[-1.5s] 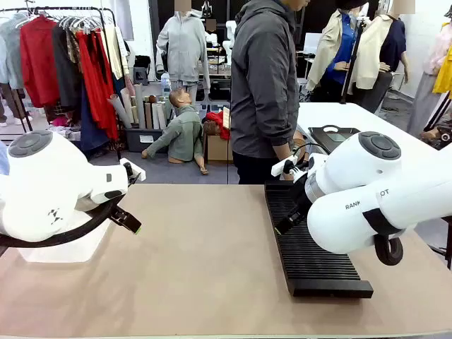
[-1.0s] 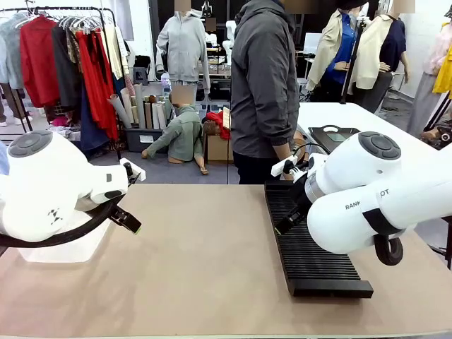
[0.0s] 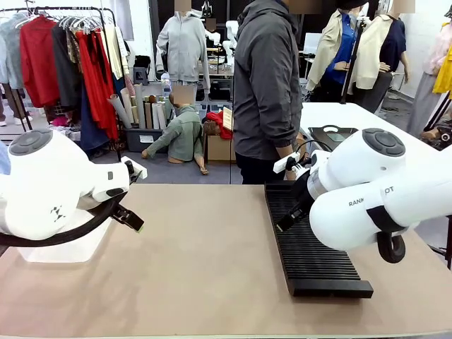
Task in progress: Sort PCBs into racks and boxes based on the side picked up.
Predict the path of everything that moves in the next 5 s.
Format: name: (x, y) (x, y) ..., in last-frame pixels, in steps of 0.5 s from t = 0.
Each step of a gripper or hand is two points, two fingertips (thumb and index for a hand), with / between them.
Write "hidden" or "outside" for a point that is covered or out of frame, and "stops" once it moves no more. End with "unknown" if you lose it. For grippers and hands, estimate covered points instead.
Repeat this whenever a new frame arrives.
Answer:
black tray: (342, 142) (342, 142) (342, 142) (333, 140) (312, 136) (273, 140) (229, 149) (203, 157) (213, 160) (214, 162) (209, 162)
green circuit board: hidden hidden hidden hidden (301, 141) (256, 145) (205, 153) (181, 158) (193, 155) (190, 149) (187, 151)
green circuit board: (337, 137) hidden hidden hidden (309, 131) (281, 138) (245, 149) (225, 158) (235, 161) (236, 162) (231, 161)
hand on the left: (296, 177)/(292, 184) (324, 168)/(320, 174) (351, 159)/(347, 165) (348, 150)/(344, 156) (299, 142)/(296, 148) (235, 141)/(234, 149) (194, 145)/(183, 153) (189, 149)/(168, 155) (193, 147)/(184, 150) (191, 140)/(194, 138) (187, 140)/(194, 134)
hand on the right: outside outside outside outside (312, 119)/(321, 121) (300, 127)/(308, 132) (274, 140)/(279, 148) (256, 149)/(253, 160) (266, 154)/(263, 164) (267, 154)/(264, 165) (263, 152)/(260, 163)
robot's left gripper: (141, 230)/(118, 216) (143, 213)/(119, 203) (143, 184)/(122, 183) (116, 138)/(103, 153) (81, 119)/(77, 143) (46, 126)/(51, 149) stops
robot's right gripper: (304, 211)/(281, 226) (307, 203)/(283, 217) (311, 182)/(286, 185) (318, 167)/(302, 151) (340, 151)/(342, 121) (354, 153)/(361, 123) stops

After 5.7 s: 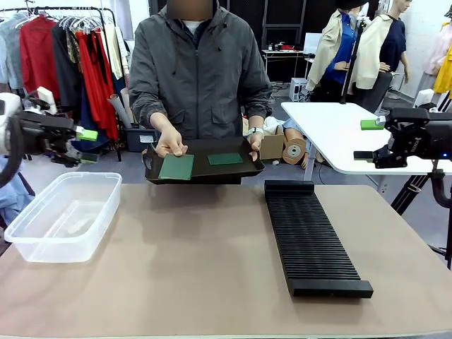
green circuit board: (177, 167) (174, 170) (171, 174) (170, 178) stops
hand on the left: (179, 155)/(186, 150) (176, 157)/(183, 152) (174, 160)/(181, 155) (173, 164)/(180, 159) (174, 165)/(182, 160) (175, 167)/(183, 162) (176, 165)/(184, 160) (176, 162)/(184, 157) (176, 164)/(184, 158) (176, 164)/(184, 158) (162, 153)/(163, 158)
hand on the right: (255, 149)/(254, 160) (253, 149)/(251, 160) (252, 150)/(250, 161) (254, 154)/(253, 166) stops
robot's left gripper: (97, 138)/(98, 158) (123, 157)/(123, 175) (138, 166)/(139, 184) (152, 162)/(155, 182) (165, 171)/(167, 193) (170, 170)/(172, 189) (175, 173)/(176, 181) (176, 177)/(176, 178) stops

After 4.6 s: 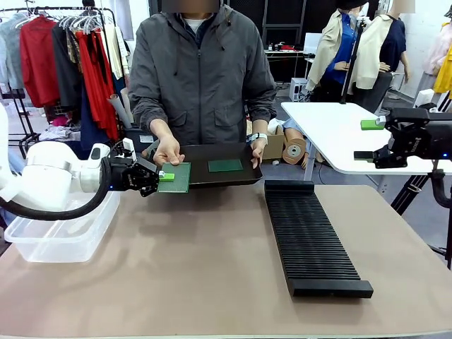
green circuit board: (174, 177) (174, 177) (174, 177) (152, 174) (131, 171) (97, 172) (77, 179) (82, 194) (86, 208) (86, 218) (84, 225)
hand on the left: (176, 164)/(184, 158) (159, 150)/(158, 158) (148, 162)/(143, 163) (148, 163)/(143, 166) (147, 163)/(144, 168) (148, 163)/(146, 168) (154, 161)/(149, 167) (158, 162)/(152, 167) stops
hand on the right: (256, 155)/(254, 167) (254, 156)/(252, 167) (251, 155)/(250, 167) (251, 155)/(250, 167) (251, 155)/(250, 166) (253, 156)/(251, 167) (256, 157)/(254, 168) (259, 157)/(262, 168) (238, 156)/(245, 163) (218, 158)/(229, 166) (217, 159)/(236, 166)
robot's left gripper: (176, 179)/(176, 179) (176, 178)/(176, 179) (176, 178)/(176, 179) (174, 180)/(174, 180) (140, 169)/(140, 169) (96, 173)/(95, 174) (72, 181)/(72, 181) (83, 193)/(83, 193) (88, 210)/(87, 211) (90, 213)/(84, 216) (90, 200)/(73, 208)

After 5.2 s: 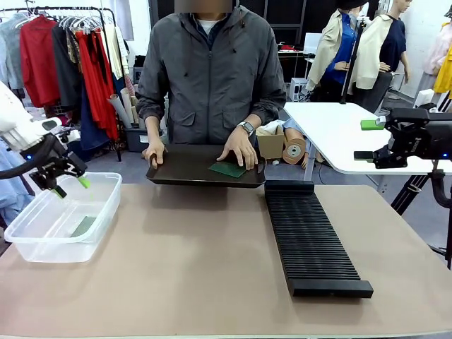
black tray: (206, 166) (205, 166) (205, 167) (204, 168) (201, 168) (200, 166) (198, 165) (197, 166) (196, 167) (200, 169) (200, 169)
green circuit board: (228, 169) (228, 165) (233, 167) (232, 165) (225, 158) (209, 152) (203, 161) (203, 162) (203, 163) (207, 168) (208, 169)
hand on the left: (160, 164)/(155, 167) (160, 163)/(154, 168) (159, 164)/(154, 168) (158, 165)/(153, 170) (155, 166)/(149, 170) (153, 167)/(147, 171) (152, 167)/(146, 171) (150, 168)/(145, 172) (149, 169)/(143, 173) (153, 169)/(147, 174) (153, 169)/(148, 173)
hand on the right: (218, 160)/(241, 165) (229, 158)/(243, 162) (234, 159)/(240, 160) (232, 156)/(238, 158) (226, 150)/(230, 152) (210, 144)/(214, 146) (203, 151)/(208, 152) (203, 152)/(208, 153) (203, 153)/(208, 154) (207, 157)/(213, 158) (208, 158)/(214, 159)
robot's left gripper: (88, 188)/(66, 198) (80, 178)/(57, 188) (82, 179)/(59, 189) (87, 174)/(66, 188) (78, 134)/(78, 162) (77, 127)/(87, 157) stops
robot's right gripper: (354, 155)/(361, 126) (354, 155)/(361, 126) (354, 155)/(361, 126) (354, 155)/(361, 126) (354, 155)/(361, 126) (354, 155)/(361, 126) (354, 155)/(361, 126) (354, 155)/(361, 126) (354, 155)/(361, 126) (353, 157)/(359, 128) (339, 162)/(343, 135)

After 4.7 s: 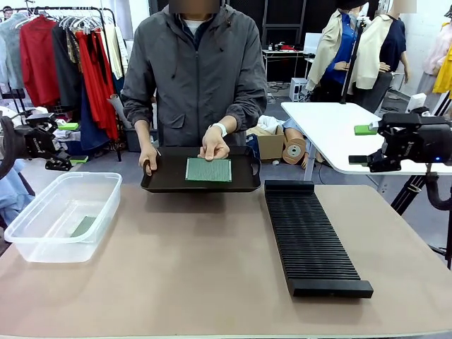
robot's right gripper: (349, 160)/(354, 131) (331, 165)/(334, 139) (304, 174)/(306, 152) (281, 174)/(283, 152) (262, 175)/(263, 154) (245, 176)/(245, 156) (234, 172)/(233, 152) (225, 170)/(224, 151) (222, 170)/(221, 152) (217, 167)/(216, 158) (215, 163)/(215, 162)

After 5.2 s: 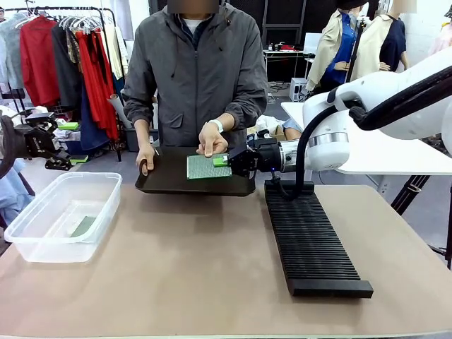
green circuit board: (209, 167) (210, 167) (210, 167) (210, 167) (210, 167) (211, 166) (218, 160) (225, 154) (268, 149) (289, 165) (298, 175)
hand on the right: (208, 156)/(214, 157) (208, 157)/(214, 157) (208, 154)/(214, 155) (220, 150)/(224, 154) (246, 150)/(245, 161) (245, 153)/(244, 165) (246, 155)/(244, 169) (246, 157)/(244, 173) (248, 157)/(246, 172) (253, 162)/(246, 172) (256, 163)/(249, 172)
robot's right gripper: (215, 163)/(215, 163) (215, 164)/(215, 163) (216, 164)/(216, 163) (216, 164)/(216, 163) (216, 164)/(216, 163) (216, 164)/(216, 163) (216, 164)/(216, 163) (233, 151)/(233, 151) (274, 147)/(274, 146) (298, 163)/(298, 163) (306, 172)/(306, 172)

